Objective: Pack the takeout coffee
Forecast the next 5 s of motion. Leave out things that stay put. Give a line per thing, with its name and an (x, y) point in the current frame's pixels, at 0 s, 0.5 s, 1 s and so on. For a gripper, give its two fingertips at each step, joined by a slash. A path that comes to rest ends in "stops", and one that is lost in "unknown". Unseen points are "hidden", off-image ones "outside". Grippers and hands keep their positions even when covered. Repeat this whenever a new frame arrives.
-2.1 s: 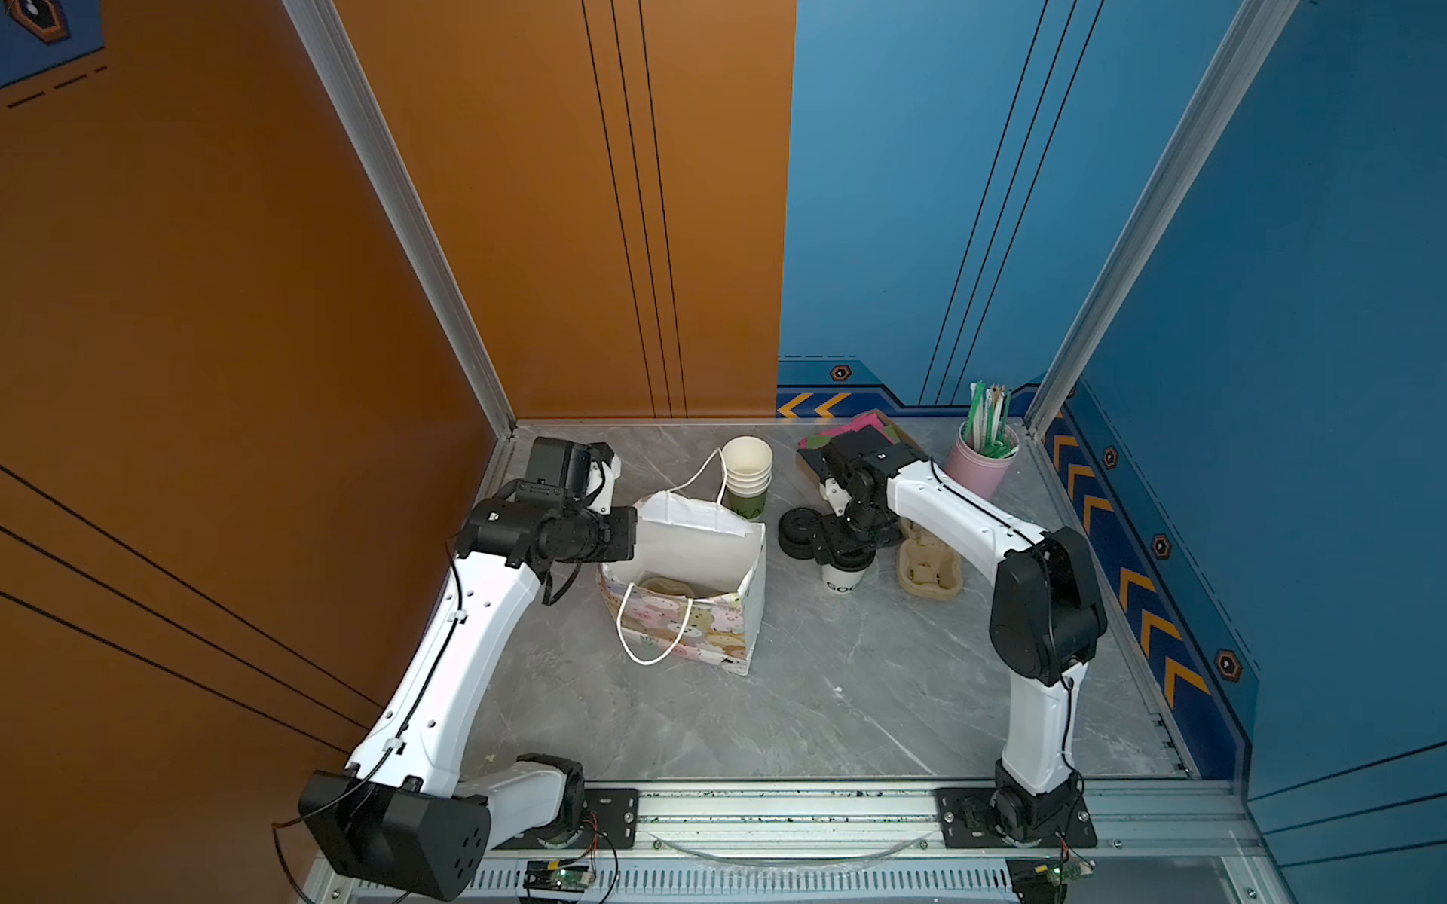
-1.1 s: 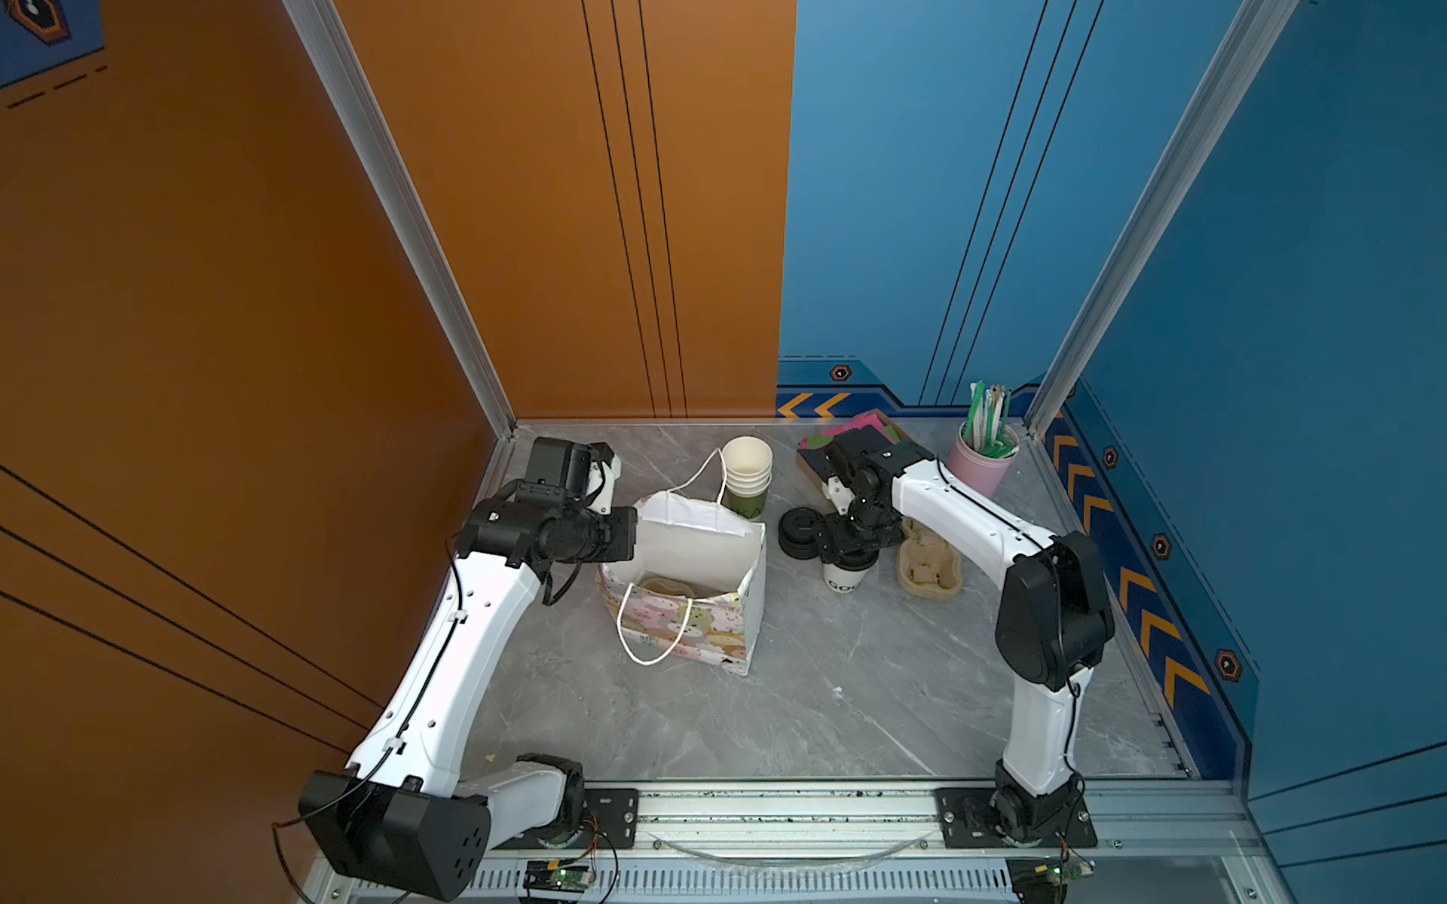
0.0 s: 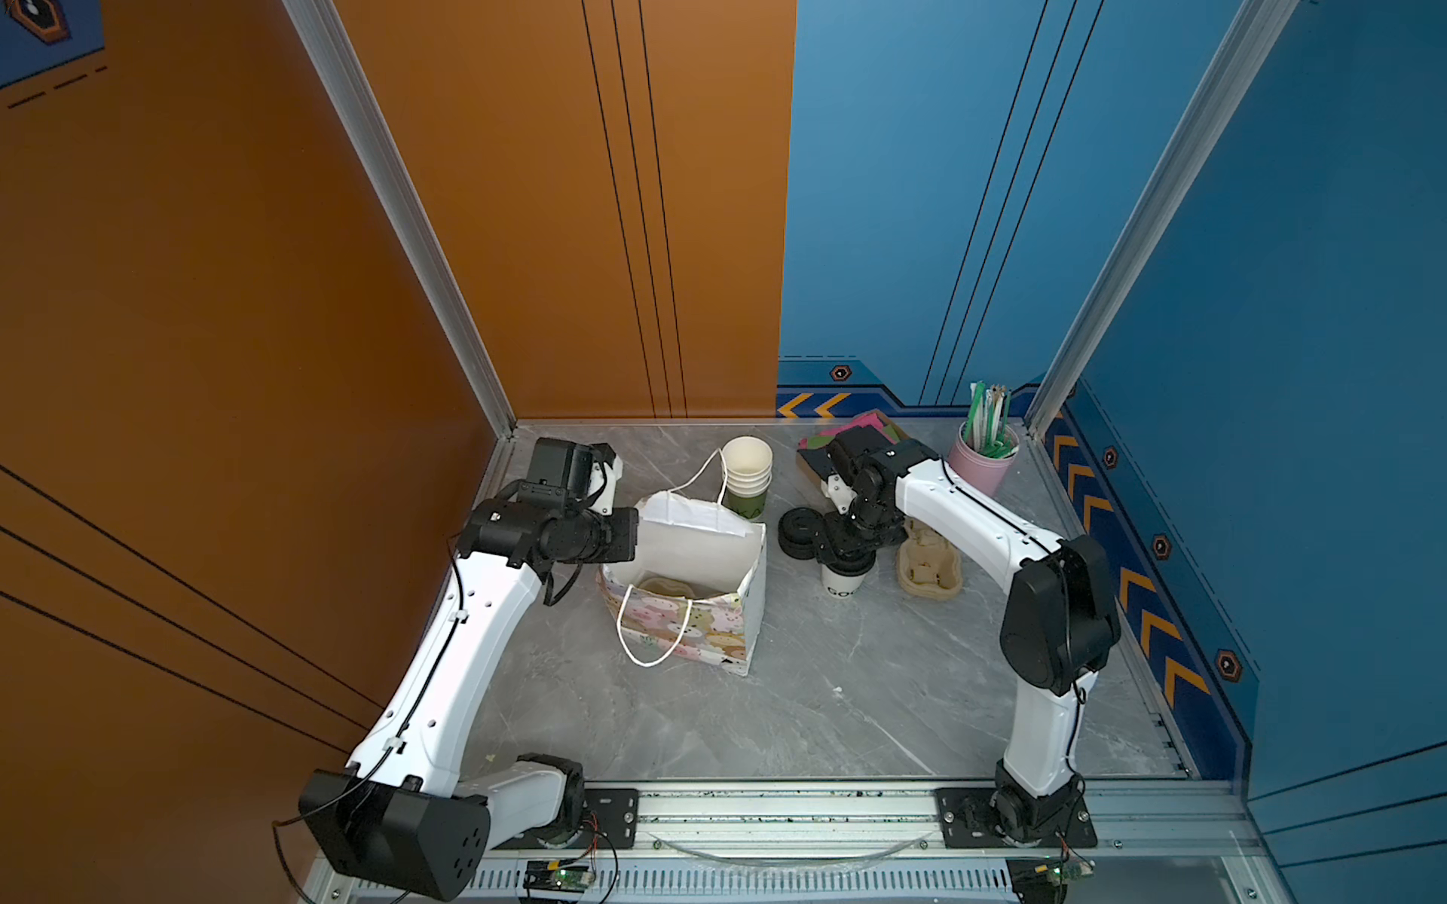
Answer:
robot's right gripper: (819, 559)/(870, 545) (823, 549)/(874, 537) (831, 539)/(883, 528) (837, 548)/(889, 537) stops

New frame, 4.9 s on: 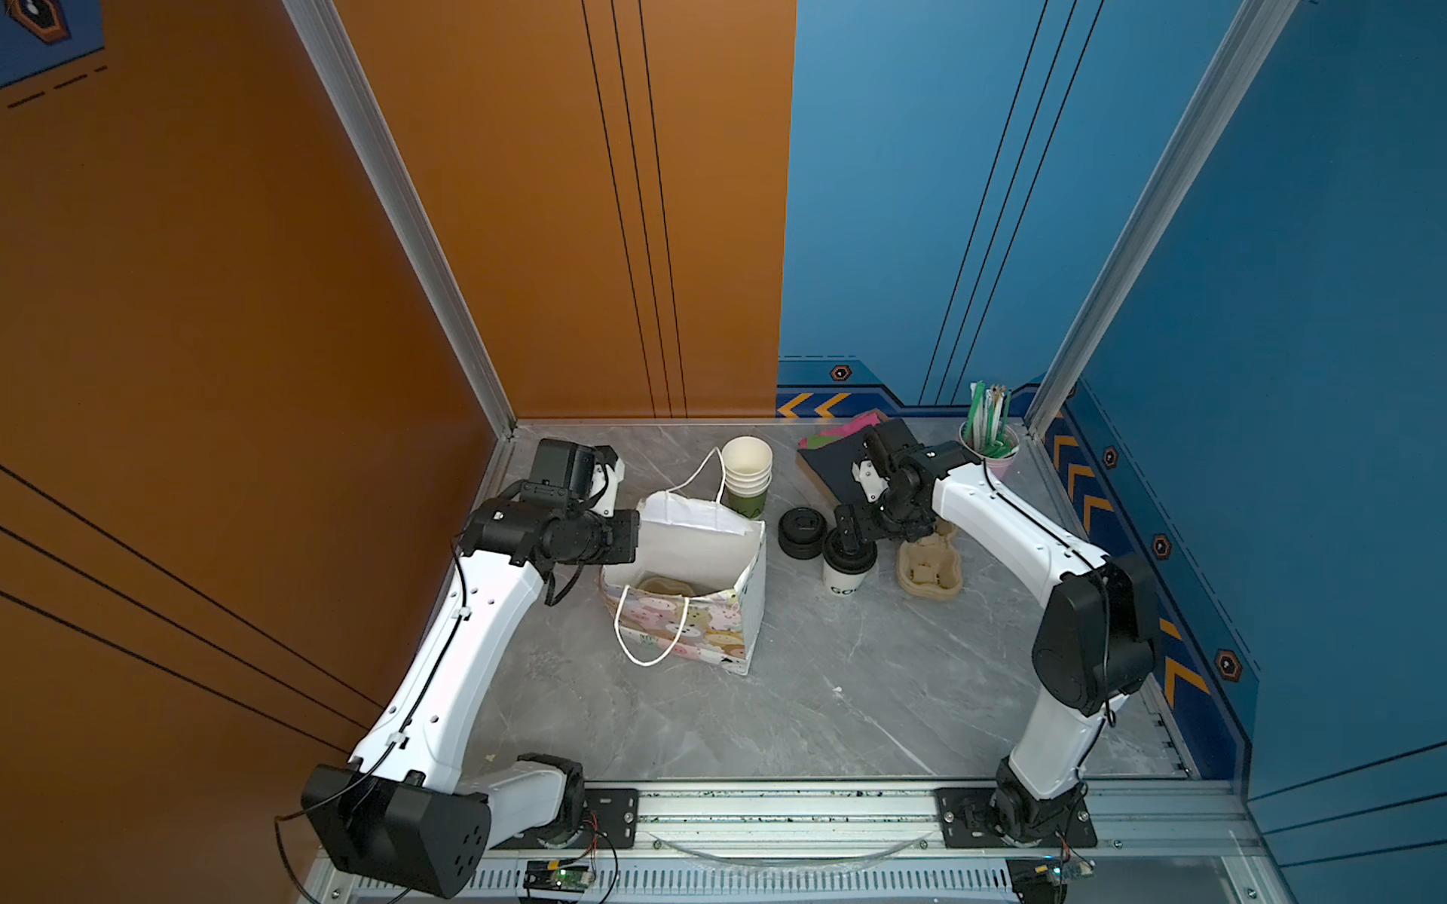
white coffee cup with black lid: (848, 560) (848, 560) (848, 560) (848, 560) (848, 560) (848, 560) (846, 560) (846, 560) (847, 558) (851, 544) (851, 518)
robot's left gripper: (634, 536)/(634, 536) (634, 536)/(634, 536) (634, 535)/(634, 535) (634, 535)/(634, 535) (634, 538)/(634, 538) (636, 539)/(636, 539) (636, 538)/(636, 538) (626, 536)/(645, 537) (611, 530)/(645, 530) stops
robot's right gripper: (841, 542)/(894, 533) (838, 527)/(891, 518) (826, 539)/(879, 525) (823, 549)/(876, 534) (823, 553)/(875, 538) (824, 560)/(875, 544) (822, 568)/(873, 552) (824, 569)/(871, 553) (825, 568)/(870, 553) (831, 554)/(878, 539) (835, 525)/(884, 508)

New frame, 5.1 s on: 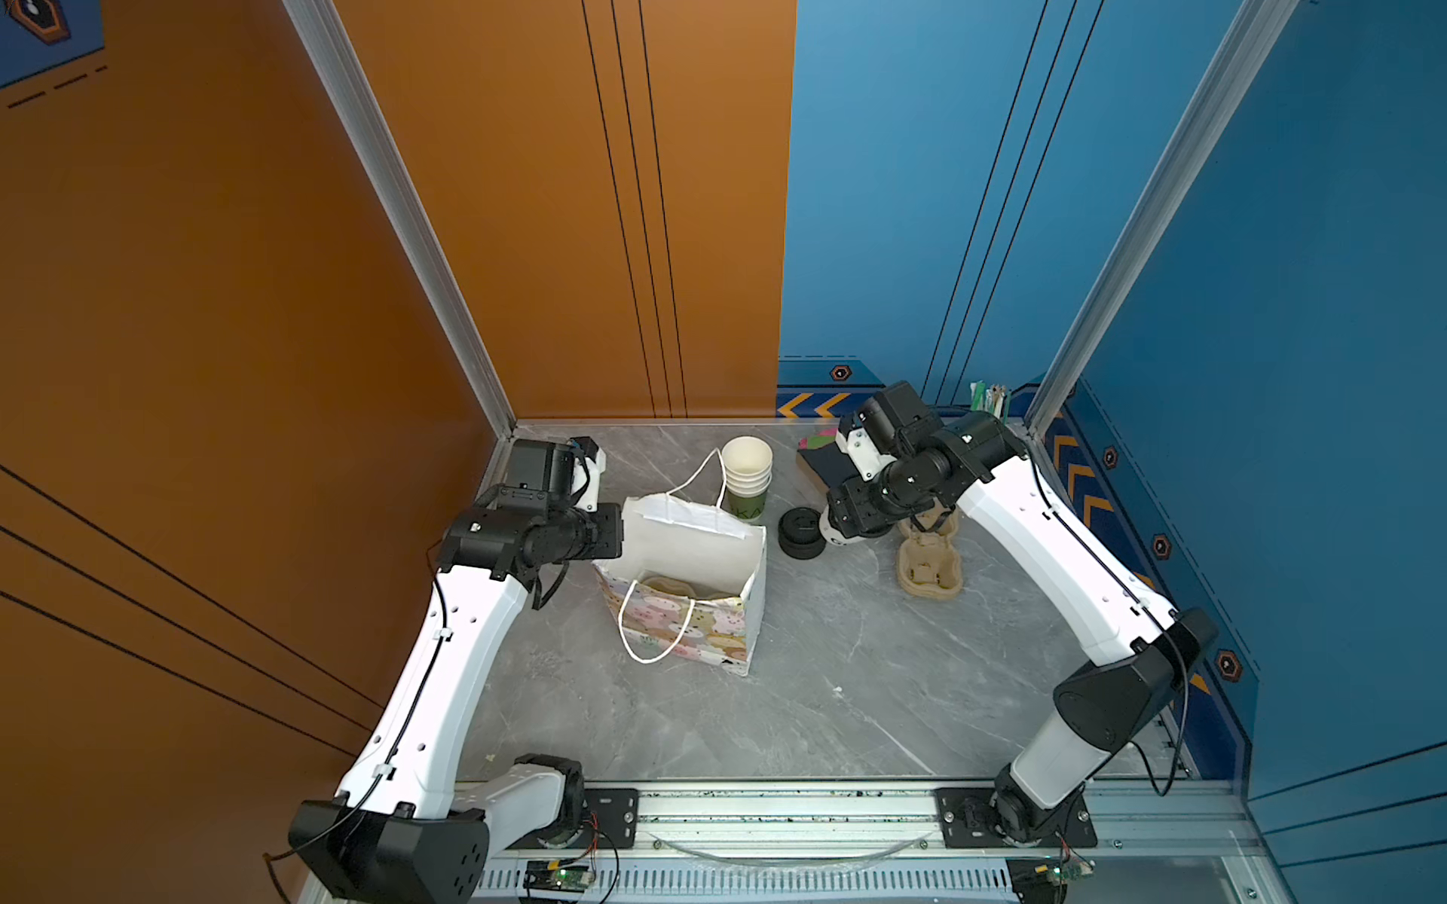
white coffee cup with black lid: (850, 513) (839, 506) (816, 500) (773, 508) (736, 535) (717, 555) (713, 569) (716, 584) (723, 590) stops
robot's right gripper: (832, 522)/(882, 504) (821, 517)/(871, 495) (803, 507)/(853, 480) (750, 527)/(796, 494) (711, 552)/(755, 516) (696, 573)/(737, 537) (695, 586)/(734, 549) (699, 599)/(735, 560) (703, 608)/(734, 567) (715, 612)/(745, 571) (717, 613)/(746, 572)

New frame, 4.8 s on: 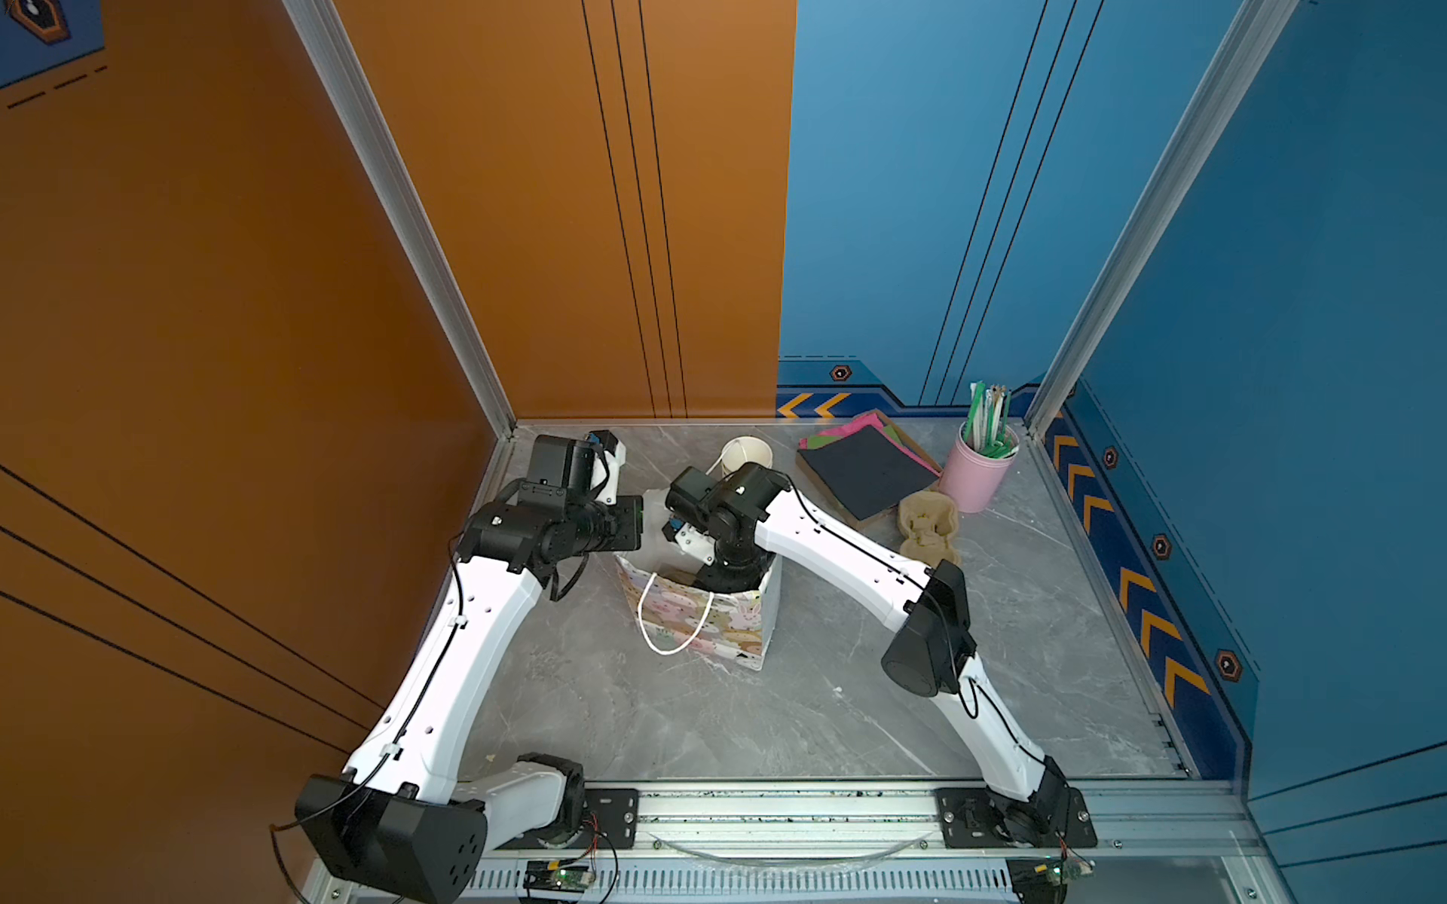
robot's right gripper: (716, 613)/(745, 572) (717, 613)/(748, 571) (718, 613)/(749, 571) (718, 614)/(749, 571) (717, 615)/(750, 569) (714, 612)/(748, 565) (710, 608)/(744, 561) (701, 598)/(736, 550) (696, 594)/(732, 546) stops

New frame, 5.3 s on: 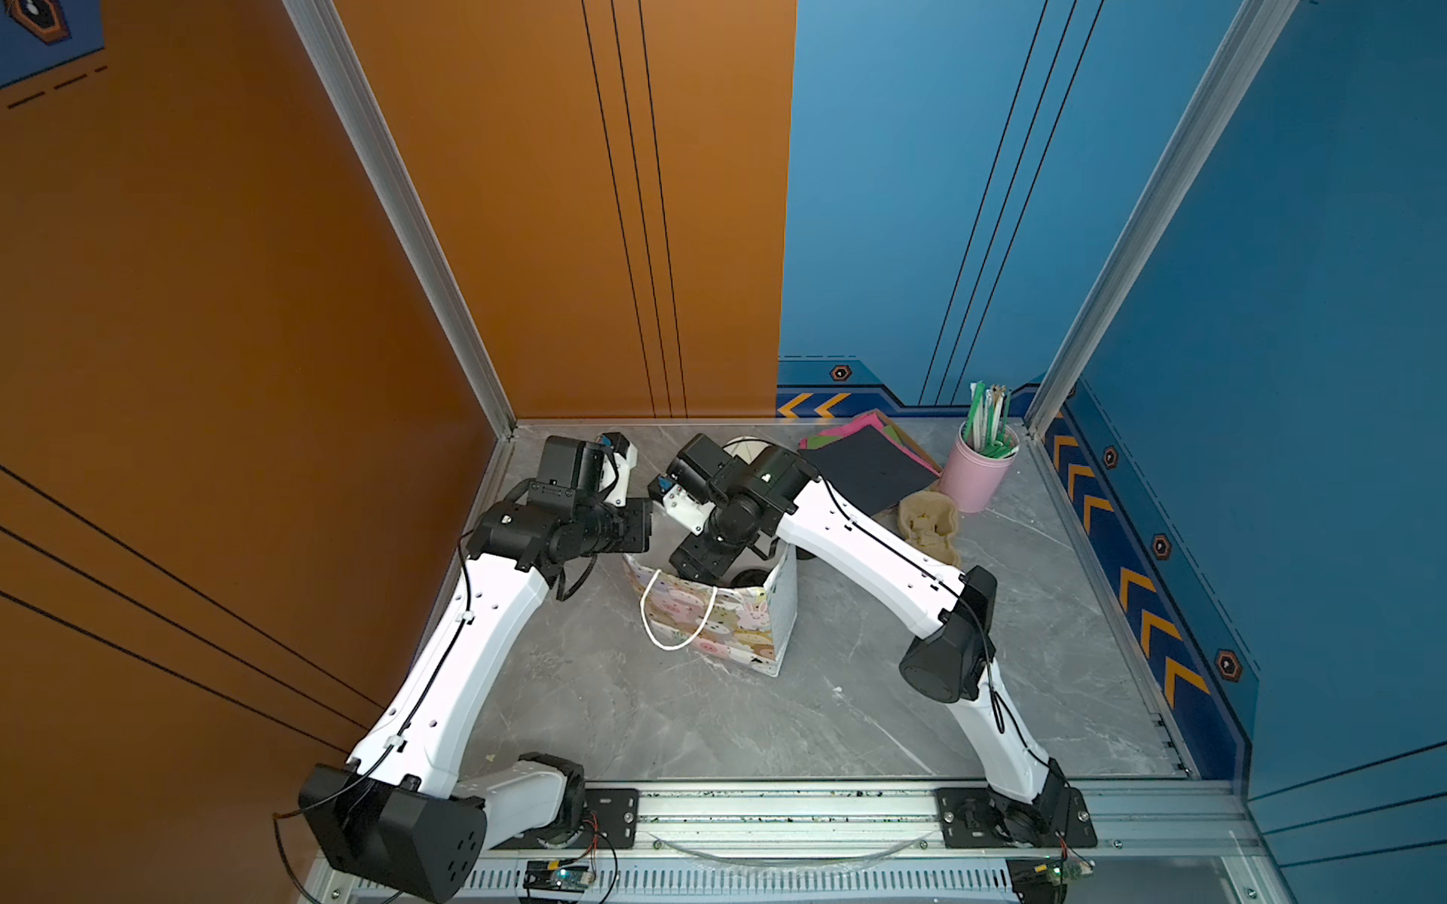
robot's left gripper: (651, 519)/(651, 519) (652, 519)/(652, 519) (654, 520)/(654, 520) (643, 509)/(666, 510) (611, 496)/(668, 501) (597, 511)/(658, 516) stops
robot's right gripper: (685, 578)/(718, 539) (692, 552)/(710, 533) (723, 476)/(744, 459) (934, 419)/(972, 416) (999, 423)/(1037, 429) (965, 401)/(995, 406) (951, 411)/(975, 416) (963, 413)/(983, 417) (966, 414)/(974, 416) (971, 413)/(972, 413) (966, 396)/(967, 396)

